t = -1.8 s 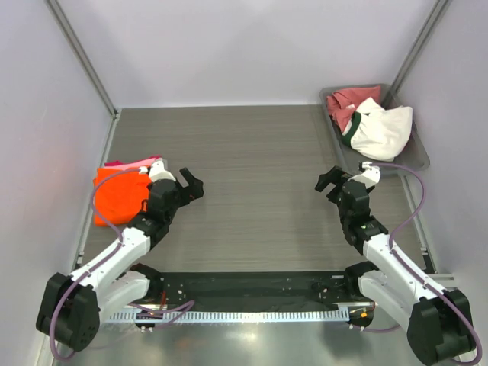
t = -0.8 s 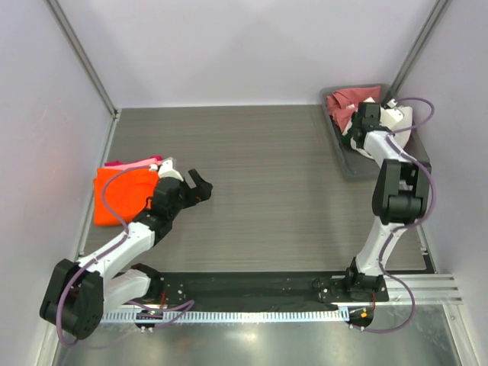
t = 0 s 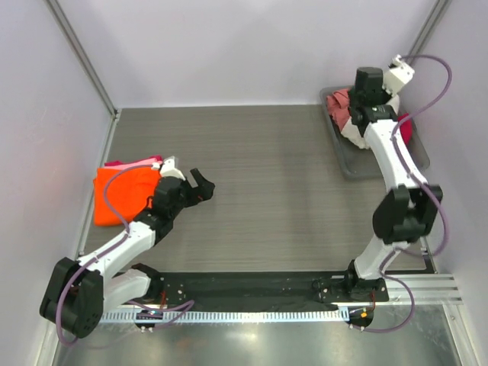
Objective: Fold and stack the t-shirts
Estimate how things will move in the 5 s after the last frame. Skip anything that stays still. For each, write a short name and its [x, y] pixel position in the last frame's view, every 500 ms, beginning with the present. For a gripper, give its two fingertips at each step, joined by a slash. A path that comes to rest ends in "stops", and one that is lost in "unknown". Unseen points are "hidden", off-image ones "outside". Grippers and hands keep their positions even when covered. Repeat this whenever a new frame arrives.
white and green printed t-shirt: [369, 119] [300, 156] [279, 198] [285, 213] [285, 213] [285, 213] [284, 206] [296, 198] [301, 197] [302, 197] [297, 192]
robot's left gripper: [192, 191]/[213, 184] [188, 185]/[209, 179] [192, 187]/[213, 182] [222, 190]/[244, 191] [221, 191]/[242, 192] [219, 192]/[241, 192] [221, 193]/[243, 194] [233, 206]/[256, 212] [229, 223]/[250, 229] [226, 238]/[239, 240] [232, 216]/[232, 216]
robot's right gripper: [372, 99]/[372, 99] [331, 51]/[331, 51] [320, 161]/[321, 161] [339, 160]/[351, 168] [307, 160]/[318, 163] [287, 166]/[299, 166] [292, 157]/[292, 157] [375, 113]/[375, 113] [377, 141]/[377, 141] [381, 148]/[381, 148] [370, 145]/[370, 145]

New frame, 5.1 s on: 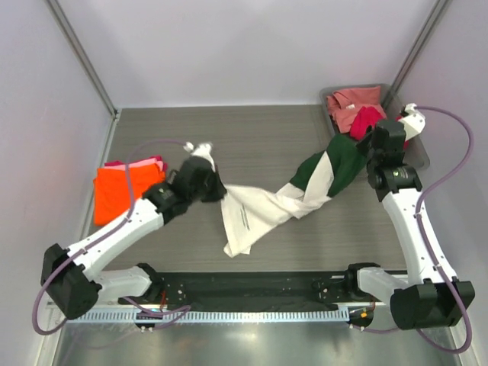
white and green printed t-shirt: [296, 191] [288, 135] [283, 169] [263, 169] [265, 58] [258, 137] [282, 180] [284, 181] [284, 181] [277, 181] [271, 181]
robot's left gripper: [225, 191]/[225, 191] [160, 108]/[160, 108] [109, 129]/[109, 129] [179, 130]/[179, 130] [142, 52]/[142, 52] [164, 166]/[173, 158] [169, 198]/[181, 181] [200, 199]/[216, 191] [201, 199]/[210, 196] [186, 181]/[186, 181] [162, 186]/[180, 174]
robot's right gripper: [366, 137]/[367, 137] [387, 62]/[387, 62] [475, 76]/[475, 76] [329, 65]/[329, 65] outside [349, 147]/[349, 147] [357, 184]/[369, 195] [331, 189]/[341, 196] [304, 187]/[318, 192] [308, 191]/[323, 195] [315, 186]/[329, 190]

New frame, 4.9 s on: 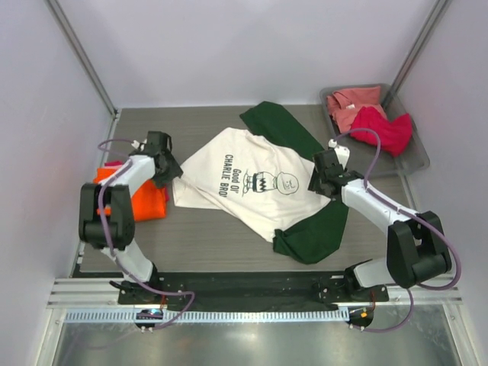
white and green printed t-shirt: [271, 181] [271, 181] [271, 181] [271, 181] [269, 181] [266, 182] [265, 182] [262, 181] stops
robot's left gripper: [167, 184]/[179, 177] [163, 188]/[175, 175] [179, 185]/[188, 174] [190, 181]/[191, 181] [181, 184]/[182, 184] [176, 213]/[176, 213] [174, 217]/[174, 217] [171, 217]/[171, 217] [170, 219]/[170, 219] [161, 207]/[162, 207] [158, 208]/[158, 208]
robot's right gripper: [315, 187]/[328, 190] [324, 185]/[334, 189] [326, 187]/[335, 191] [326, 189]/[335, 193] [309, 207]/[322, 212] [305, 227]/[317, 231] [303, 229]/[314, 233] [313, 228]/[313, 228] [322, 217]/[323, 218] [311, 215]/[311, 215] [301, 207]/[312, 210]

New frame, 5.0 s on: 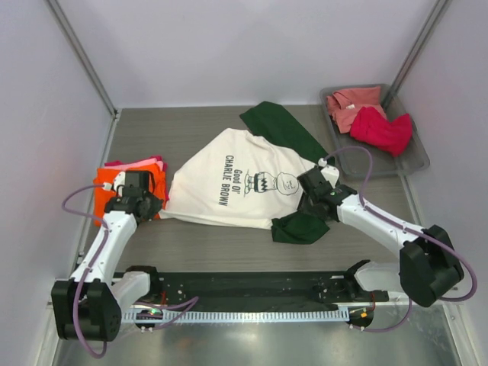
white and green printed t-shirt: [260, 178] [260, 178] [260, 178] [260, 173] [263, 175] [265, 174] [264, 170] [264, 168] stops
robot's left gripper: [158, 208]/[158, 208] [157, 207]/[157, 207] [158, 209]/[158, 209] [162, 218]/[162, 217] [164, 214]/[164, 214] [167, 193]/[167, 193] [171, 187]/[171, 187] [168, 182]/[168, 182] [167, 173]/[170, 166] [156, 193]/[167, 169] [166, 225]/[174, 203]
robot's right gripper: [302, 208]/[312, 211] [306, 213]/[306, 213] [318, 206]/[318, 206] [356, 188]/[356, 188] [343, 181]/[343, 181] [332, 150]/[332, 150] [321, 131]/[321, 131] [325, 128]/[325, 128] [319, 111]/[326, 114] [329, 156]/[344, 167] [337, 202]/[344, 211]

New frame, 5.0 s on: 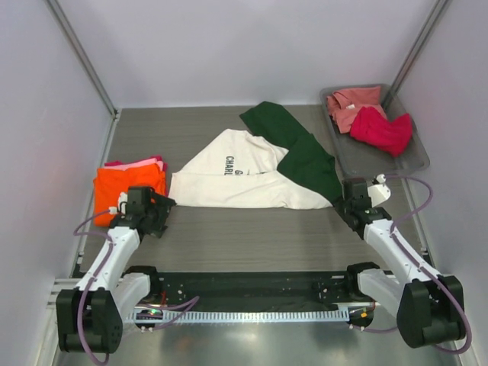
white and green printed t-shirt: [264, 164] [264, 164] [264, 164] [264, 165] [267, 166] [271, 171] [274, 188] [259, 155] [244, 116] [247, 142] [254, 172]
robot's left gripper: [166, 225]/[174, 203] [169, 223]/[175, 203] [173, 217]/[177, 206] [173, 204]/[174, 198] [176, 196]/[176, 196] [161, 166]/[161, 166] [122, 147]/[122, 147] [150, 127]/[150, 127] [124, 72]/[124, 71] [160, 175]/[160, 175] [161, 203]/[161, 202]
robot's right gripper: [337, 202]/[344, 211] [334, 200]/[338, 208] [337, 199]/[337, 199] [341, 200]/[341, 200] [344, 199]/[344, 199] [359, 153]/[359, 153] [413, 122]/[413, 122] [337, 107]/[337, 107] [353, 45]/[353, 45] [321, 169]/[321, 169] [334, 204]/[334, 204]

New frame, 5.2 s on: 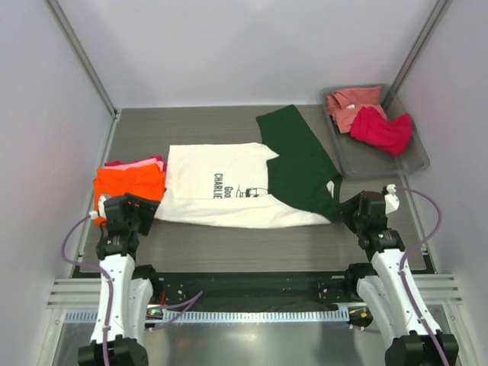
folded orange and pink shirt stack: [130, 191] [130, 191] [130, 191] [121, 188] stops
robot's left gripper: [152, 219]/[158, 202] [139, 207]/[152, 183] [143, 200]/[156, 178] [128, 195]/[137, 173] [134, 158]/[150, 136] [157, 153]/[175, 136] [166, 149]/[184, 134] [168, 153]/[185, 142] [165, 153]/[180, 144] [173, 147]/[173, 147] [173, 147]/[173, 147]
robot's right gripper: [338, 206]/[346, 216] [337, 190]/[345, 197] [314, 183]/[316, 184] [314, 179]/[316, 179] [305, 138]/[309, 140] [294, 114]/[307, 119] [293, 117]/[305, 121] [303, 119]/[303, 119] [302, 120]/[302, 120] [294, 121]/[310, 123] [296, 121]/[308, 122]

